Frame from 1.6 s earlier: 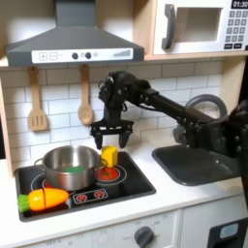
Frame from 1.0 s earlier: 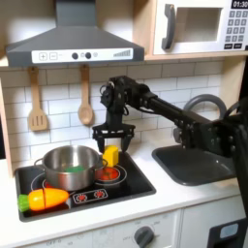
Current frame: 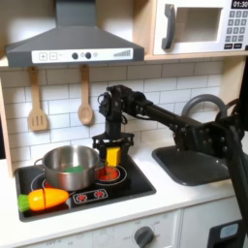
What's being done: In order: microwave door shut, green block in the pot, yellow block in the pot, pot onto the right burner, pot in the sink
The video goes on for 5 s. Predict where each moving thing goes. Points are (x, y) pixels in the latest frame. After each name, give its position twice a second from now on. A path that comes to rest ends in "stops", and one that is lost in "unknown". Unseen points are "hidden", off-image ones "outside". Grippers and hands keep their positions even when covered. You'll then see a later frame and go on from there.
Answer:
yellow block: (114, 157) (113, 148) (113, 140) (112, 132) (98, 133) (79, 139) (70, 149) (66, 158) (63, 168) stops
green block: (75, 170) (75, 170) (75, 170) (75, 170) (75, 170) (75, 170) (76, 170) (78, 169) (81, 169) (81, 169) (85, 169)
gripper: (111, 155) (111, 153) (118, 138) (113, 129) (92, 129) (76, 137) (66, 143) (63, 148) (65, 156) (68, 166) (81, 161)

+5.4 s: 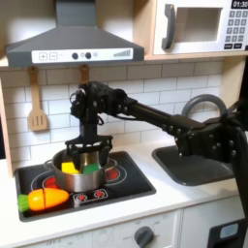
yellow block: (71, 169) (81, 169) (92, 169) (101, 169) (105, 168) (106, 168) (112, 167) (124, 165) (132, 163) (136, 162) (136, 162)
steel pot: (80, 170) (90, 170) (101, 169) (110, 170) (115, 169) (117, 169) (124, 168) (136, 167) (144, 166) (148, 166) (148, 166)
green block: (91, 169) (101, 169) (112, 169) (121, 170) (126, 169) (128, 169) (134, 169) (146, 168) (154, 167) (157, 167) (156, 167)
gripper: (88, 161) (96, 161) (110, 160) (119, 161) (123, 161) (124, 164) (131, 166) (143, 165) (153, 165) (155, 163) (146, 147)

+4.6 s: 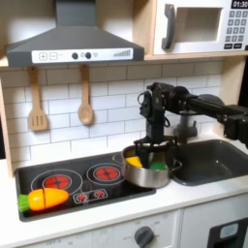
yellow block: (136, 162) (136, 162) (136, 162) (136, 162) (136, 162) (137, 162) (138, 162) (136, 165) (133, 166) (117, 164) (104, 162)
steel pot: (148, 166) (148, 166) (148, 166) (148, 166) (148, 166) (148, 166) (148, 166) (144, 168) (141, 170) (125, 167) (111, 166)
green block: (157, 167) (156, 167) (156, 167) (156, 167) (156, 167) (156, 167) (156, 167) (153, 168) (150, 172) (134, 169) (120, 167)
gripper: (155, 161) (143, 144) (137, 141) (130, 144) (120, 153) (116, 162) (114, 166) (115, 172) (112, 171) (97, 169) (81, 167)

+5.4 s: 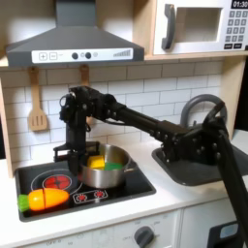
yellow block: (96, 163) (88, 164) (88, 169) (91, 168) (96, 163) (109, 153) (128, 145) (149, 141) (164, 139) (171, 142) (176, 147)
steel pot: (103, 166) (96, 168) (96, 171) (99, 171) (104, 168) (117, 157) (136, 149) (157, 146) (171, 143) (178, 145) (182, 150)
green block: (113, 167) (105, 169) (105, 172) (108, 171) (113, 169) (124, 160) (143, 153) (164, 149) (179, 146) (186, 149) (189, 155)
gripper: (74, 168) (66, 170) (66, 176) (68, 175) (75, 168) (91, 155) (109, 148) (132, 143) (146, 140) (154, 142) (157, 148)

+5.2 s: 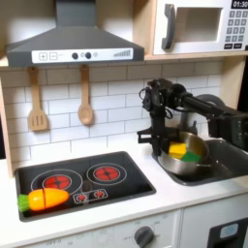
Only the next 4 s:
yellow block: (177, 150) (184, 153) (188, 157) (189, 161) hidden hidden (190, 169) (187, 170) (187, 170)
steel pot: (183, 153) (189, 156) (193, 160) (195, 163) (195, 166) (194, 170) stops
green block: (191, 157) (196, 161) (200, 165) (201, 169) hidden hidden hidden (202, 176) (202, 176)
gripper: (158, 150) (164, 152) (167, 156) (168, 160) (168, 163) (168, 163) (168, 164) (164, 158) (151, 152)

